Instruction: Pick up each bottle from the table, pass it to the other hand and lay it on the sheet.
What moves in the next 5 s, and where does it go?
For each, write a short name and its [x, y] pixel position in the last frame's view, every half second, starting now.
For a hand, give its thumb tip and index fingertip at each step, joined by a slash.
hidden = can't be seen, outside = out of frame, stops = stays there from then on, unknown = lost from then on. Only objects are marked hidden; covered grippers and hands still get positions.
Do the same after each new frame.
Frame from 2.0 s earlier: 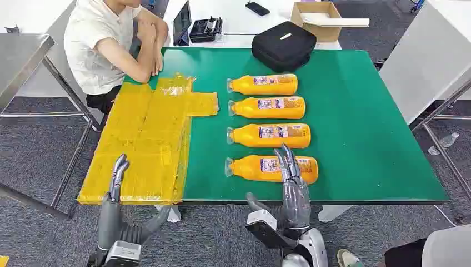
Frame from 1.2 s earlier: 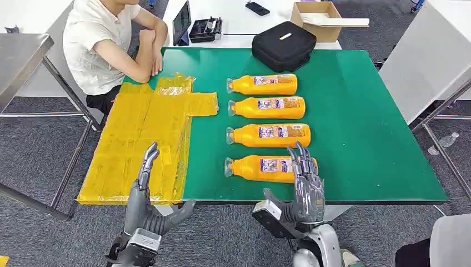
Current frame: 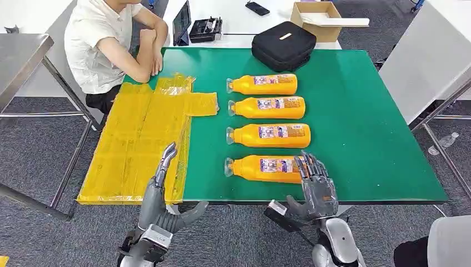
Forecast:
orange detergent bottle: [273, 169] [273, 169] [273, 167] [273, 167] [272, 167] [276, 160] [280, 157] [268, 156] [246, 154] [224, 152] [193, 164]
left robot hand: [207, 202]/[175, 151] [213, 204]/[183, 152] [219, 207]/[191, 151] [220, 207]/[194, 152] [221, 207]/[194, 153] [221, 207]/[195, 153] [222, 207]/[195, 154] [217, 204]/[193, 156] [210, 200]/[189, 159] [202, 195]/[184, 162] [204, 197]/[184, 162]
right robot hand: [288, 197]/[296, 157] [288, 192]/[296, 153] [280, 181]/[289, 143] [274, 187]/[283, 149] [273, 187]/[280, 149] [281, 178]/[285, 147] [287, 173]/[290, 146] [278, 173]/[280, 146] [260, 175]/[260, 146] [243, 176]/[241, 146] [217, 187]/[212, 155]

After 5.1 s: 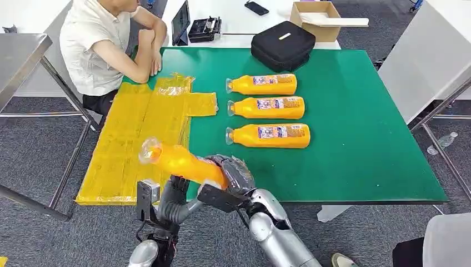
orange detergent bottle: [187, 166] [180, 170] [175, 172] [171, 172] [161, 167] [153, 158] [157, 153] [160, 153] [162, 164] stops
white handheld controller: hidden hidden hidden hidden hidden [457, 102] [433, 104] [411, 107] [403, 109] [401, 106] [406, 97]
left robot hand: [205, 197]/[184, 162] [199, 189]/[183, 160] [194, 183]/[181, 158] [190, 181]/[176, 157] [180, 175]/[157, 154] [171, 169]/[141, 147] [170, 167]/[154, 140] [170, 168]/[167, 137] [173, 178]/[174, 148] [175, 177]/[176, 146] [177, 176]/[180, 142]
right robot hand: [212, 189]/[206, 157] [207, 193]/[200, 160] [202, 198]/[194, 162] [198, 205]/[192, 160] [197, 208]/[199, 160] [209, 200]/[219, 153] [228, 184]/[243, 139] [242, 170]/[262, 128] [239, 169]/[259, 127] [234, 172]/[252, 130] [230, 175]/[248, 132]
human hand with red bracelet: outside outside outside outside outside [458, 52]/[452, 59] [428, 66]/[420, 73] [403, 80]/[392, 86] [395, 87]/[384, 93] [393, 85]/[382, 91] [401, 75]/[390, 80]

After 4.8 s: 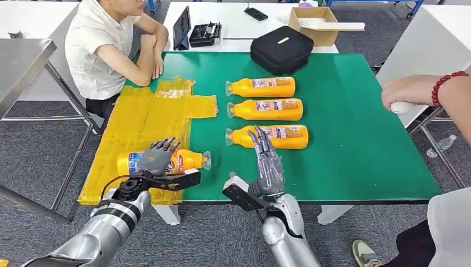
orange detergent bottle: [163, 163] [163, 163] [163, 163] [166, 164] [169, 164] [172, 164] [176, 156] stops
orange detergent bottle: [269, 137] [269, 137] [270, 137] [270, 137] [270, 137] [270, 137] [270, 136] [270, 136] [270, 136] [270, 136] [280, 157]
white handheld controller: [403, 105] [411, 86] [417, 84] [426, 76] [432, 72] [458, 55] hidden hidden hidden hidden hidden
left robot hand: [177, 176]/[180, 142] [177, 176]/[180, 142] [178, 177]/[181, 142] [183, 177]/[185, 143] [187, 178]/[188, 143] [191, 178]/[192, 144] [200, 173]/[202, 136] [208, 159]/[213, 120] [220, 153]/[223, 110] [230, 153]/[224, 104] [200, 141]/[171, 97]
right robot hand: [231, 174]/[249, 131] [230, 176]/[247, 133] [228, 177]/[245, 135] [227, 179]/[244, 136] [227, 179]/[243, 136] [226, 180]/[242, 137] [224, 183]/[239, 139] [222, 185]/[237, 140] [224, 187]/[239, 141] [233, 187]/[243, 140] [267, 159]/[303, 119]
seated person's left hand as seen in the image: [144, 37]/[153, 35] [144, 37]/[153, 35] [144, 37]/[154, 35] [145, 36]/[155, 34] [145, 35]/[155, 33] [144, 35]/[155, 33] [144, 33]/[154, 32] [144, 32]/[154, 31] [162, 30]/[173, 33] [230, 132]/[244, 124] [257, 151]/[247, 164]
seated person's right hand as seen in the image: [151, 72]/[154, 78] [151, 72]/[154, 78] [151, 72]/[154, 78] [152, 72]/[155, 78] [152, 71]/[155, 77] [152, 70]/[155, 76] [151, 69]/[154, 75] [151, 69]/[154, 75] [149, 68]/[154, 74] [141, 66]/[149, 73] [141, 66]/[149, 74]
human hand with red bracelet: [395, 83]/[384, 89] [410, 62]/[399, 67] [415, 60]/[404, 66] [426, 52]/[415, 57] [432, 46]/[421, 52] [465, 24]/[455, 29] outside outside outside outside outside

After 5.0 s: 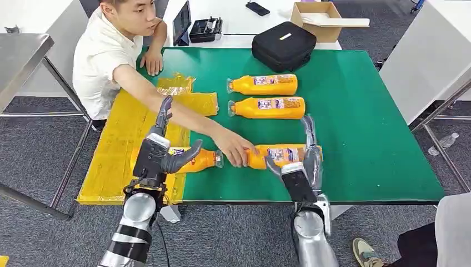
orange detergent bottle: [175, 160] [175, 160] [173, 161] [164, 111] [159, 84] stops
left robot hand: [200, 141]/[171, 97] [193, 143]/[160, 103] [205, 152]/[173, 107] [214, 155]/[183, 107] [218, 156]/[188, 107] [219, 156]/[189, 107] [222, 158]/[194, 108] [225, 159]/[198, 110] [228, 160]/[201, 111] [231, 160]/[204, 111] [233, 161]/[207, 111]
right robot hand: [267, 159]/[303, 119] [298, 157]/[326, 119] [305, 179]/[322, 141] [300, 189]/[312, 150] [292, 191]/[299, 152] [286, 186]/[292, 148] [286, 179]/[297, 141] [286, 175]/[301, 139] [289, 174]/[303, 140] [294, 171]/[306, 141] [299, 169]/[309, 141]
seated person's left hand as seen in the image: [257, 151]/[247, 164] [251, 160]/[242, 172] [217, 157]/[210, 179] [198, 108]/[190, 123] [190, 64]/[193, 64] [155, 37]/[164, 35] [139, 37]/[148, 35] [135, 37]/[146, 37] [133, 34]/[144, 34] [138, 34]/[149, 33] [144, 34]/[154, 32]
seated person's right hand as seen in the image: [141, 66]/[149, 74] [141, 67]/[149, 74] [141, 67]/[149, 74] [142, 63]/[149, 71] [150, 64]/[160, 68] [156, 66]/[167, 69] [156, 66]/[167, 69] [153, 66]/[161, 69] [151, 66]/[157, 70] stops

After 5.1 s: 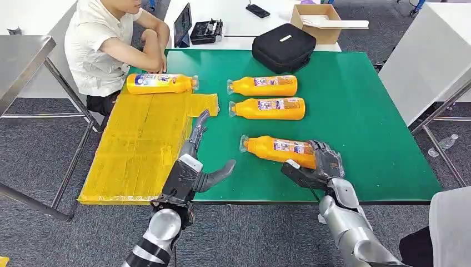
orange detergent bottle: [286, 151] [288, 149] [286, 145] [274, 133] [257, 128] [232, 137] [207, 146] [199, 146] [200, 147] [197, 145] [172, 147]
left robot hand: [234, 161]/[208, 111] [223, 153]/[194, 109] [223, 159]/[197, 128] [230, 178]/[212, 150] [230, 176]/[213, 148] [224, 166]/[204, 134] [218, 155]/[195, 120] [212, 148]/[196, 121] [216, 149]/[201, 124] [216, 150]/[195, 126] [189, 164]/[191, 128]
right robot hand: [300, 169]/[309, 142] [305, 169]/[313, 143] [303, 168]/[312, 142] [292, 160]/[301, 131] [270, 157]/[282, 127] [249, 166]/[258, 134] [228, 175]/[234, 140] [220, 178]/[226, 142] [217, 188]/[226, 145] [220, 194]/[231, 149] [245, 181]/[263, 143]

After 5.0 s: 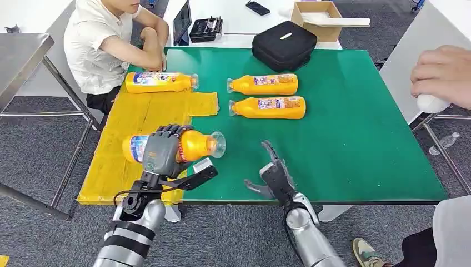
orange detergent bottle: [172, 147] [152, 155] [155, 164] [157, 160] [160, 155] [160, 158] stops
orange detergent bottle: [269, 108] [269, 108] [269, 108] [269, 108] [268, 109] [268, 109] [268, 108] [269, 108] [269, 108] [271, 118] [275, 134]
white handheld controller: [433, 99] [418, 113] [403, 122] [400, 130] [413, 125] [431, 110] hidden hidden hidden hidden hidden
left robot hand: [189, 164]/[191, 128] [172, 170]/[174, 139] [175, 180]/[177, 150] [176, 178]/[178, 146] [178, 173]/[181, 142] [182, 170]/[186, 141] [189, 169]/[194, 134] [196, 166]/[202, 127] [203, 160]/[210, 123] [211, 162]/[212, 121] [220, 168]/[210, 122]
right robot hand: [245, 181]/[263, 143] [251, 175]/[269, 137] [250, 173]/[268, 136] [248, 173]/[266, 136] [248, 173]/[265, 136] [249, 174]/[266, 137] [252, 179]/[269, 143] [255, 182]/[272, 146] [256, 182]/[274, 145] [263, 181]/[278, 144] [273, 179]/[283, 141]
seated person's left hand as seen in the image: [144, 32]/[153, 30] [144, 32]/[154, 30] [145, 32]/[155, 30] [145, 33]/[155, 31] [146, 36]/[156, 34] [147, 37]/[156, 34] [146, 34]/[155, 32] [162, 45]/[172, 42] [206, 75]/[215, 73] [229, 100]/[236, 100] [240, 119]/[242, 125]
human hand with red bracelet: [439, 49]/[420, 59] [419, 73]/[403, 80] [399, 89]/[386, 96] [392, 102]/[379, 109] [401, 99]/[389, 106] [419, 80]/[406, 87] outside outside outside outside outside

